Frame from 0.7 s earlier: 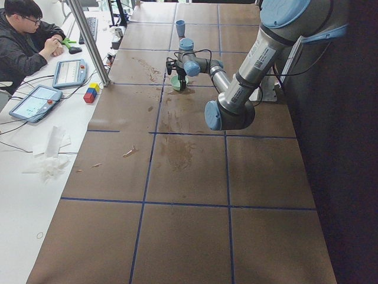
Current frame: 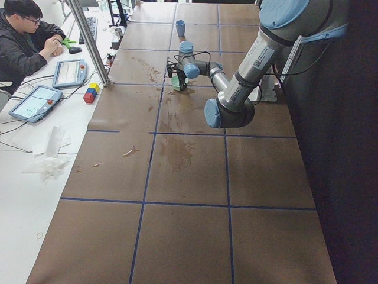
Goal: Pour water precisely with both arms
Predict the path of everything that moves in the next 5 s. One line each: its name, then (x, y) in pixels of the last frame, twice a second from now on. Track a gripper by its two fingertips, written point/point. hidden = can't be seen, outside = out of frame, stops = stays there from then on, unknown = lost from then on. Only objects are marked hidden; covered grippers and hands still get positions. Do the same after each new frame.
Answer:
light green bowl: (178, 82) (173, 84) (169, 86) (164, 88) hidden hidden hidden hidden hidden hidden hidden
robot's left gripper: (182, 90)/(181, 87) (180, 88)/(180, 87) (173, 87)/(173, 87) (164, 98)/(164, 97) (159, 120)/(159, 119) (159, 146)/(159, 146) (164, 167)/(164, 167) (165, 170)/(165, 170) (170, 168)/(170, 168) (169, 170)/(170, 164) (163, 173)/(168, 157)

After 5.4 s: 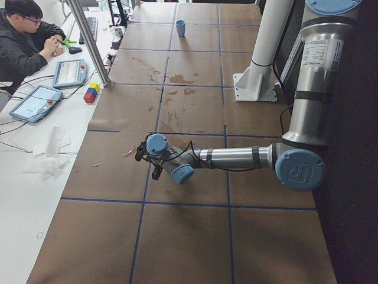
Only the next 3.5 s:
robot's left gripper: (156, 178)/(163, 162) (149, 188)/(157, 170) (152, 197)/(160, 177) (160, 202)/(166, 181) (159, 206)/(166, 185) (160, 208)/(167, 188) (162, 209)/(169, 189) (168, 213)/(174, 192)

